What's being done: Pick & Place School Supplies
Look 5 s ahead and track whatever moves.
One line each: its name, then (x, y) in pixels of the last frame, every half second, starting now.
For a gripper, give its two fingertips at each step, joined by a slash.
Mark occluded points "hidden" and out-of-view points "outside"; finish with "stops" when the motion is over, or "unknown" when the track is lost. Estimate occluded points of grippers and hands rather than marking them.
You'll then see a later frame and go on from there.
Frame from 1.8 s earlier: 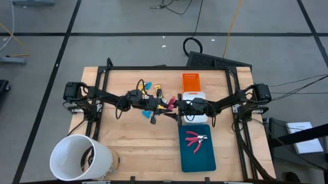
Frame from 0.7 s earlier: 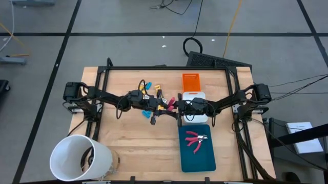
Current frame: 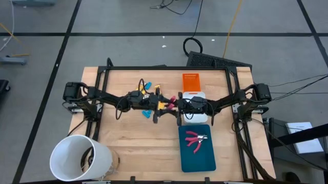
pink-handled pliers: (171, 103) (173, 107) (182, 122) (189, 131) (193, 138) (190, 142) (186, 145) (185, 144) stops
robot's left gripper: (174, 101)/(173, 109) (169, 96)/(169, 107) (165, 93)/(167, 103) (165, 93)/(167, 103) (164, 94)/(166, 103) stops
robot's right gripper: (164, 112)/(164, 108) (168, 115)/(167, 111) (177, 130)/(176, 127) (188, 142)/(187, 139) (191, 147)/(190, 144) (191, 150)/(189, 145) (191, 150)/(189, 145) (189, 149)/(187, 144) (186, 153)/(184, 148) (185, 146)/(185, 143) (189, 137)/(188, 134)

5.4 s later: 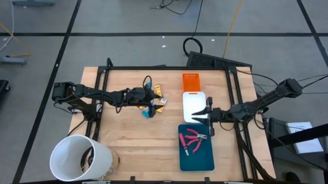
blue eraser: (152, 105) (152, 105) (152, 105) (152, 105) (152, 105) (156, 103) (161, 101) (167, 99) (169, 101) (173, 103) (176, 104)
robot's left gripper: (162, 97)/(164, 105) (148, 96)/(152, 104) (151, 98)/(153, 107) (153, 100)/(154, 109) (154, 102)/(154, 109) (154, 104)/(154, 106) (159, 99)/(159, 100) (169, 98)/(169, 100) (170, 101)/(170, 103) (174, 103)/(174, 104) (179, 104)/(178, 105)
robot's right gripper: (192, 118)/(192, 115) (191, 114)/(192, 108) (191, 114)/(192, 107) (191, 114)/(192, 107) (191, 114)/(192, 107) (191, 114)/(192, 107) (190, 113)/(191, 106) (184, 106)/(185, 101) (175, 108)/(177, 102) (173, 108)/(174, 100) (173, 109)/(173, 103)

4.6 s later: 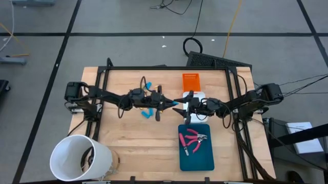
blue eraser: (174, 103) (176, 104) (176, 105) (177, 105) (180, 106) (189, 107) (191, 108) (194, 109) (192, 111) (188, 112) (188, 112)
robot's left gripper: (176, 103)/(176, 104) (179, 104)/(178, 105) (178, 105)/(178, 106) (179, 104)/(178, 107) (176, 99)/(177, 109) (167, 97)/(169, 106) (159, 96)/(161, 104) (157, 96)/(160, 104) (157, 96)/(160, 104) (153, 99)/(156, 106) (145, 110)/(145, 118)
robot's right gripper: (173, 108)/(174, 101) (173, 109)/(173, 103) (173, 107)/(173, 104) (173, 107)/(173, 106) (175, 107)/(176, 106) (186, 109)/(187, 108) (192, 111)/(192, 110) (193, 112)/(193, 110) (193, 111)/(193, 108) (191, 111)/(192, 106) (190, 110)/(191, 104)

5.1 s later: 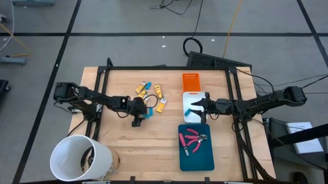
blue eraser: (146, 114) (146, 114) (146, 114) (147, 114) (147, 113) (146, 111) (148, 104) (156, 97) (161, 98) stops
robot's left gripper: (146, 110)/(145, 119) (146, 113)/(145, 121) (143, 114)/(142, 122) (142, 115)/(141, 121) (142, 115)/(143, 119) (143, 114)/(143, 116) (147, 103)/(147, 105) (156, 94)/(156, 96) (162, 96)/(162, 99) stops
robot's right gripper: (190, 110)/(191, 104) (190, 110)/(191, 104) (190, 111)/(191, 105) (190, 111)/(191, 105) (190, 111)/(191, 105) (190, 111)/(191, 105) (189, 108)/(190, 103) (186, 104)/(187, 100) (176, 104)/(177, 99) (167, 102)/(170, 95) (162, 102)/(164, 96)

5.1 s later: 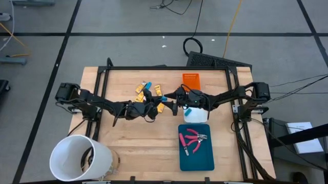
blue eraser: (162, 99) (163, 98) (163, 98) (163, 98) (163, 98) (174, 97) (187, 100) (191, 104) (193, 106) (196, 107) (198, 109)
robot's left gripper: (162, 97)/(163, 99) (162, 96)/(162, 99) (162, 98)/(163, 101) (162, 97)/(163, 100) (162, 97)/(165, 107) (161, 97)/(163, 108) (158, 94)/(161, 102) (153, 92)/(156, 100) (153, 93)/(156, 101) (153, 93)/(156, 101) (151, 97)/(155, 104)
robot's right gripper: (162, 102)/(164, 96) (162, 100)/(164, 97) (163, 99)/(163, 98) (163, 99)/(163, 98) (164, 98)/(164, 97) (175, 98)/(176, 98) (189, 101)/(189, 100) (193, 105)/(193, 105) (194, 107)/(195, 107) (193, 109)/(195, 105) (188, 105)/(190, 101)

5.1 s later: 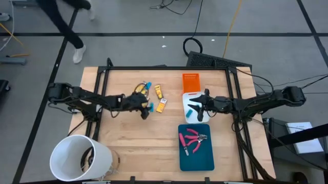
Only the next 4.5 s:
blue eraser: (152, 107) (152, 107) hidden hidden hidden hidden (153, 101) (159, 98) (166, 98) (170, 99)
robot's left gripper: (149, 101)/(153, 107) (148, 106)/(153, 111) (150, 108)/(156, 112) (145, 108)/(152, 112) (147, 109)/(149, 111) (148, 104)/(150, 106) (151, 101)/(151, 103) (159, 96)/(159, 99) (165, 96)/(165, 98) (169, 97)/(169, 99)
robot's right gripper: (188, 104)/(190, 100) (189, 100)/(191, 95) (190, 100)/(191, 96) (190, 100)/(191, 96) (190, 100)/(191, 96) (190, 100)/(191, 96) (189, 100)/(191, 96) (185, 101)/(186, 98) (176, 103)/(178, 97) (171, 103)/(174, 98)

